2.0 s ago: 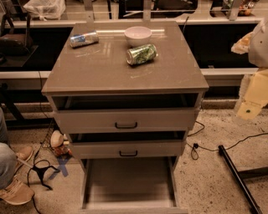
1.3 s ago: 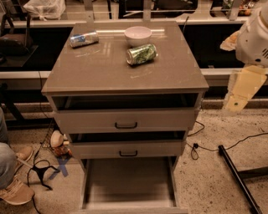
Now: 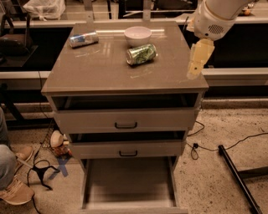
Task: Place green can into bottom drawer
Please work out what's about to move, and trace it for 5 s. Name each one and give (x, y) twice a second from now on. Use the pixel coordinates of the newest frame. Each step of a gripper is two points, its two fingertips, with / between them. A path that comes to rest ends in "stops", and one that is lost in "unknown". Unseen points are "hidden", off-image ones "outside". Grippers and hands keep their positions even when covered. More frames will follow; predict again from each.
robot gripper: (191, 77)/(187, 29) (180, 74)/(177, 28) (163, 69)/(164, 26) (153, 67)/(159, 29) (144, 67)/(151, 32) (138, 68)/(145, 34) (132, 69)/(138, 36) (132, 71)/(137, 39) (134, 74)/(138, 42) (135, 70)/(139, 47) (137, 67)/(140, 52)

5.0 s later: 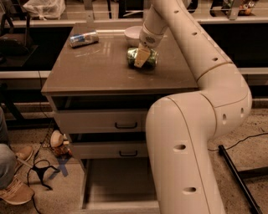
green can: (142, 58) (151, 55) (160, 53) (171, 77) (173, 93) (171, 108) (167, 136) (160, 148) (154, 157) (149, 165) (143, 173)
robot gripper: (137, 67)/(140, 52) (146, 66)/(148, 48) (155, 65)/(157, 43) (165, 89)/(167, 66) (167, 105)/(168, 82) (166, 120)/(168, 98) (161, 146)/(165, 125) (154, 157)/(158, 137) (148, 165)/(153, 147) (143, 173)/(148, 156) (138, 180)/(143, 165)

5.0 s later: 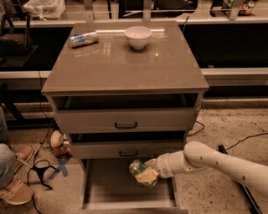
green can: (143, 173) (142, 176) (142, 179) (140, 182) (137, 184) (135, 186) (132, 187) (131, 187) (131, 186) (131, 186) (133, 192)
robot gripper: (138, 180)/(143, 165) (137, 182)/(142, 168) (136, 185)/(142, 171) (134, 187)/(140, 173) (131, 189)/(137, 176) (128, 190)/(135, 178) (126, 191)/(132, 179) (124, 190)/(131, 179) (124, 190)/(131, 178) (125, 190)/(131, 178) (124, 192)/(131, 178)

